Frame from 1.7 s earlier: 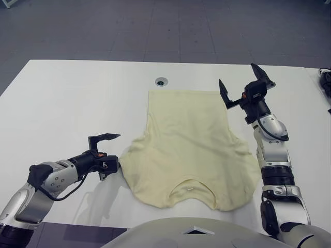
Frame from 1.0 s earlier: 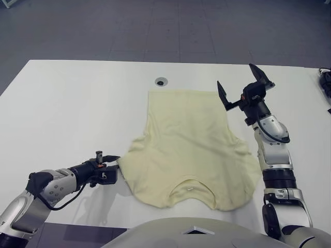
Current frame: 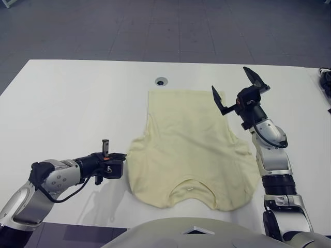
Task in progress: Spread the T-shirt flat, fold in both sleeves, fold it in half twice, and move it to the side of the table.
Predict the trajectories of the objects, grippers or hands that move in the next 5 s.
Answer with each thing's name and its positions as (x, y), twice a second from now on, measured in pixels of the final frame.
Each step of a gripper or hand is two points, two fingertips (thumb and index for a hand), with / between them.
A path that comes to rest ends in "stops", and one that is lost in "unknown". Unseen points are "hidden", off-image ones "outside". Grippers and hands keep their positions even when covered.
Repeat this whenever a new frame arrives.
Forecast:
left gripper: (127, 154)/(126, 158) (145, 155)/(144, 159) (158, 156)/(156, 160) (167, 156)/(165, 161) (176, 153)/(175, 162) (160, 114)/(170, 133) (124, 85)/(151, 101) (108, 81)/(141, 93) (107, 81)/(140, 94) (106, 81)/(139, 95) (108, 79)/(141, 94)
right gripper: (212, 85)/(243, 67) (211, 86)/(242, 67) (209, 86)/(241, 67) (208, 87)/(240, 68) (207, 87)/(239, 68) (216, 86)/(248, 67) (245, 127)/(262, 102) (260, 158)/(266, 134) (261, 164)/(264, 147) (262, 170)/(262, 160) (261, 167)/(260, 161)

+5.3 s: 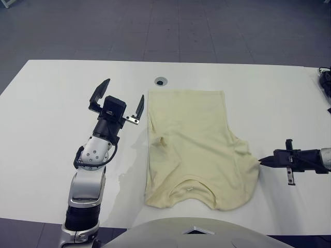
pale yellow T-shirt: (195, 152) (192, 151) (189, 150) (188, 149) stops
left gripper: (110, 79)/(143, 94) (115, 77)/(147, 94) (120, 77)/(151, 94) (124, 78)/(153, 96) (127, 80)/(155, 99) (137, 115)/(155, 139) (148, 158)/(155, 189) (155, 186)/(154, 216) (155, 190)/(155, 207) (157, 192)/(157, 199) (156, 187)/(155, 191)
right gripper: (260, 164)/(258, 160) (239, 158)/(237, 155) (219, 153)/(217, 150) (210, 153)/(208, 144) (208, 156)/(206, 139) (212, 178)/(211, 155) (218, 203)/(219, 177) (220, 214)/(222, 191) (221, 204)/(221, 193) (222, 200)/(222, 195) (228, 196)/(227, 191)

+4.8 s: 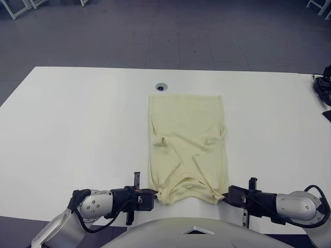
pale yellow T-shirt: (188, 148) (189, 146) (184, 150) (181, 150) (179, 136) (177, 132) stops
left gripper: (158, 192)/(157, 196) (152, 179)/(151, 183) (150, 178)/(150, 184) (148, 160)/(148, 166) (142, 114)/(145, 119) (139, 105)/(142, 109) (145, 107)/(147, 110) (146, 107)/(148, 110) (148, 106)/(151, 110) (136, 101)/(147, 105) (121, 79)/(143, 90)
right gripper: (222, 199)/(221, 194) (236, 191)/(235, 185) (239, 184)/(237, 179) (237, 161)/(235, 155) (214, 111)/(213, 107) (207, 108)/(207, 104) (207, 108)/(208, 103) (208, 110)/(208, 105) (204, 110)/(206, 105) (203, 106)/(210, 95) (203, 111)/(210, 90)

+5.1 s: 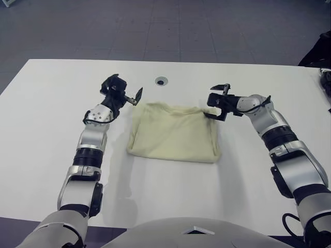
pale yellow T-shirt: (175, 132) (188, 162) (188, 162) (189, 160) (190, 153) (191, 147) (192, 144) stops
left gripper: (118, 74)/(143, 87) (93, 63)/(125, 79) (95, 72)/(124, 86) (97, 78)/(125, 90) (99, 78)/(127, 91) (101, 78)/(129, 91) (116, 85)/(139, 103) (160, 135)/(163, 166) (174, 164)/(169, 193) (171, 163)/(168, 180) (168, 168)/(167, 175)
right gripper: (203, 113)/(210, 89) (225, 177)/(216, 147) (188, 158)/(187, 129) (167, 142)/(172, 116) (170, 133)/(178, 109) (172, 123)/(184, 102) (180, 111)/(196, 89) (208, 130)/(224, 104) (213, 136)/(232, 111) (209, 138)/(227, 114) (208, 149)/(222, 122)

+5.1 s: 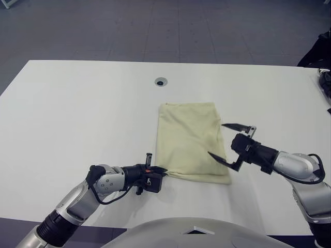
pale yellow T-shirt: (191, 144) (191, 144) (191, 143) (190, 142) (189, 146) (188, 154) (187, 163) (186, 165) (186, 157) (185, 149) (184, 146)
left gripper: (168, 170)/(167, 174) (168, 169)/(167, 174) (168, 170)/(167, 174) (168, 170)/(167, 174) (165, 172)/(165, 176) (160, 176)/(160, 181) (154, 180)/(155, 185) (152, 173)/(153, 179) (154, 151)/(156, 156) (157, 128)/(159, 132) (152, 125)/(158, 132)
right gripper: (207, 151)/(221, 125) (212, 196)/(213, 164) (215, 186)/(214, 167) (217, 175)/(217, 167) (220, 175)/(219, 171) (224, 182)/(224, 177) (229, 189)/(229, 183) (227, 183)/(228, 177) (215, 157)/(217, 152) (204, 131)/(206, 127) (195, 123)/(199, 115)

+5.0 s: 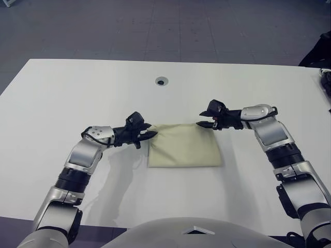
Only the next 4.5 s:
pale yellow T-shirt: (184, 146) (184, 142) (183, 142) (181, 146) (181, 146) (188, 143) (208, 137) (231, 136) (255, 135) (269, 134)
left gripper: (152, 125)/(158, 132) (147, 110)/(161, 121) (134, 102)/(157, 110) (124, 102)/(148, 110) (112, 89)/(139, 95) (104, 78)/(134, 83) (103, 76)/(133, 81) (93, 64)/(126, 69) (84, 52)/(120, 57) (78, 45)/(116, 50)
right gripper: (195, 123)/(199, 115) (193, 124)/(204, 108) (181, 140)/(193, 118) (179, 140)/(190, 117) (168, 129)/(181, 106) (154, 143)/(163, 121) (181, 123)/(194, 105) (219, 91)/(241, 81) (257, 59)/(289, 56) (280, 40)/(317, 41)
human hand: outside (293, 28)/(289, 34) (281, 32)/(280, 36) (281, 34)/(281, 38) (282, 37)/(282, 41) (282, 39)/(282, 43) outside outside outside outside

